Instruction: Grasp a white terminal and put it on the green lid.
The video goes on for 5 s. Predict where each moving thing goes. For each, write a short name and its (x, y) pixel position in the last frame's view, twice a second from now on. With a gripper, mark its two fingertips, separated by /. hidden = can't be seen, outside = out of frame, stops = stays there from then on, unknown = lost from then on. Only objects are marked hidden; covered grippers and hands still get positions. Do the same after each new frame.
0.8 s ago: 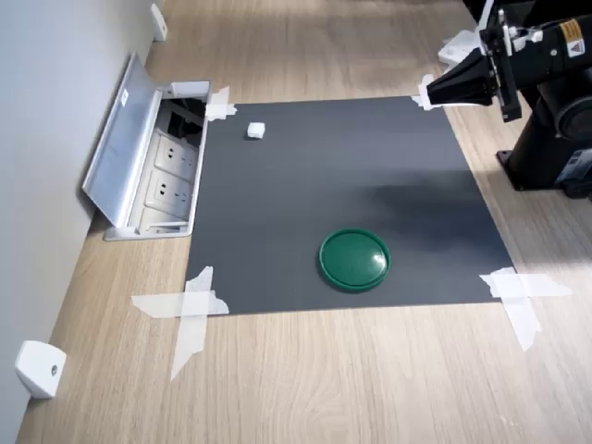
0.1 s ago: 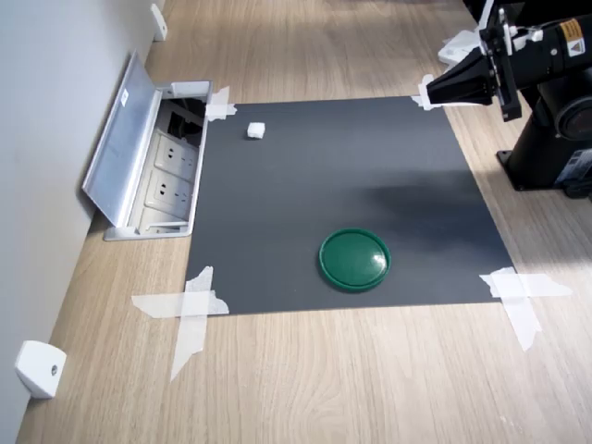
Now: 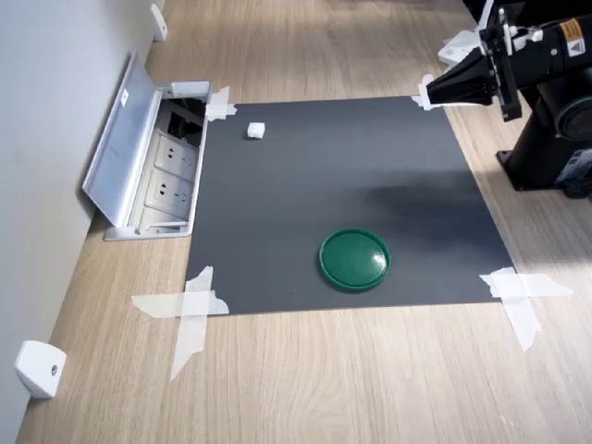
black robot gripper: (430, 98)/(427, 91) (431, 53)/(428, 44) (382, 40)/(377, 32) (328, 27)/(323, 19) (268, 28)/(267, 23) (253, 85)/(253, 78) (247, 109)/(247, 98) (249, 120)/(250, 108) (251, 131)/(252, 117) (254, 138)/(255, 125) (253, 143)/(255, 131)

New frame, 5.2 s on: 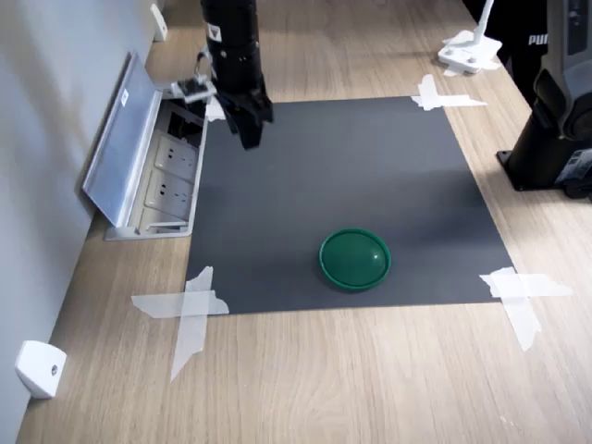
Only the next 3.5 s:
white terminal block: hidden (312, 233) (346, 251) stops
black robot gripper: (251, 147)/(253, 135) (321, 244)/(302, 232) (358, 261)/(335, 250) (355, 242)/(330, 229) (321, 141)/(293, 113) outside (438, 19)/(437, 6) (431, 94)/(428, 86)

